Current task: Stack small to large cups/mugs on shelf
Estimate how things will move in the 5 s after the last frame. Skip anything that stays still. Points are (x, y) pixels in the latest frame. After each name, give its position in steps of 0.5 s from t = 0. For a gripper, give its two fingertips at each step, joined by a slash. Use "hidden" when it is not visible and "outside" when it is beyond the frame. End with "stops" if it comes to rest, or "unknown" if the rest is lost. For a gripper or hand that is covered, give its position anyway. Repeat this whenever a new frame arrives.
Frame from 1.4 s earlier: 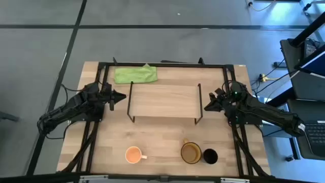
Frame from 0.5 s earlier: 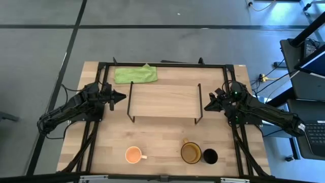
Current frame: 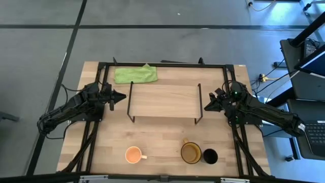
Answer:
robot's left gripper: (126, 96)/(126, 97) (126, 96)/(126, 97) (126, 96)/(126, 97) (126, 91)/(126, 92) (123, 81)/(123, 81) (105, 81)/(105, 82) (116, 94)/(115, 96) (123, 117)/(122, 119) (120, 143)/(122, 145) (126, 150)/(130, 152) (124, 151)/(128, 153)

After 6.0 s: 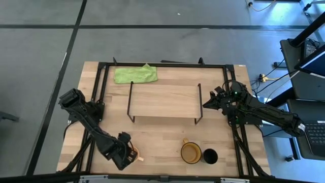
pink and cream mug: (132, 154) (134, 154) (139, 136) (140, 117) (141, 99) (142, 100) (143, 102) (145, 102) stops
robot's left gripper: (125, 149)/(129, 151) (131, 152)/(131, 152) (138, 125)/(138, 125) (145, 91)/(145, 91) (141, 91)/(141, 92) (143, 90)/(143, 90) (145, 93)/(145, 94) (146, 93)/(146, 94) (147, 89)/(147, 90) (149, 91)/(149, 93) (146, 109)/(146, 111)

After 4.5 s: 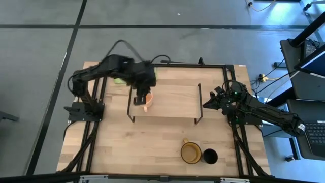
robot's left gripper: (149, 91)/(149, 93) (146, 109)/(146, 111) (140, 128)/(140, 129) (140, 138)/(140, 139) (133, 148)/(133, 149) (130, 149)/(130, 150) (127, 148)/(127, 149) (127, 149)/(127, 150) stops
robot's right gripper: (203, 107)/(203, 106) (203, 107)/(203, 106) (201, 93)/(201, 93) (227, 99)/(225, 97) (230, 108)/(227, 107) (212, 122)/(211, 121) (200, 128)/(199, 128) (184, 117)/(183, 116) (179, 111)/(179, 109) (191, 111)/(192, 109) (199, 131)/(201, 128)

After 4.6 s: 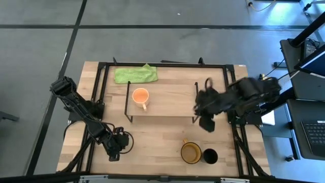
amber glass mug: (190, 152) (190, 152) (190, 152) (190, 152) (190, 152) (190, 152) (190, 153) (189, 152) (185, 149) (182, 146) (179, 145)
robot's right gripper: (195, 116)/(196, 113) (201, 136)/(204, 131) (198, 147)/(203, 144) (195, 148)/(201, 145) (194, 147)/(199, 144) (192, 146)/(198, 142) (192, 149)/(197, 145) (194, 148)/(195, 147) (189, 144)/(190, 143) (182, 138)/(182, 137) (180, 140)/(181, 136)

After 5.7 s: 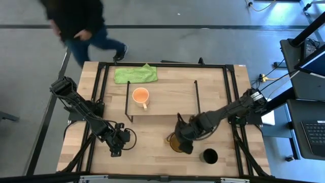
amber glass mug: (179, 142) (179, 142) (179, 142) (179, 142) (179, 142) (178, 143) (177, 144) (176, 144) (175, 144) (173, 144) (171, 144)
robot's left gripper: (126, 143)/(126, 144) (127, 141)/(127, 142) (140, 137)/(140, 138) (156, 141)/(156, 141) (166, 135)/(166, 135) (167, 140)/(167, 140) (166, 147)/(166, 147) (165, 148)/(165, 148) (167, 150)/(167, 150) stops
robot's right gripper: (184, 142)/(186, 136) (184, 151)/(188, 149) (181, 149)/(184, 148) (181, 142)/(183, 140) (189, 151)/(190, 150) (193, 149)/(193, 149) (194, 150)/(195, 150) (189, 144)/(190, 143) (192, 144)/(192, 144) (186, 143)/(186, 143) (180, 138)/(180, 138)

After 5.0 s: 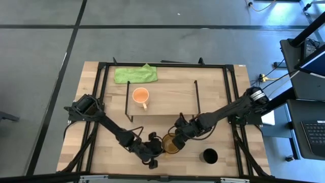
robot's left gripper: (166, 151)/(166, 151) (166, 151)/(166, 151) (159, 152)/(159, 152) (150, 131)/(150, 131) (136, 117)/(136, 117) (135, 116)/(135, 116) (135, 116)/(135, 116) (134, 116)/(134, 116) (134, 116)/(134, 116) (134, 117)/(134, 117) (134, 123)/(134, 123)
robot's right gripper: (180, 138)/(180, 138) (177, 135)/(177, 135) (173, 130)/(174, 128) (164, 115)/(164, 115) (155, 107)/(155, 107) (150, 105)/(150, 105) (146, 108)/(146, 108) (144, 109)/(144, 109) (141, 109)/(141, 109) (150, 124)/(150, 123) (177, 135)/(178, 132)

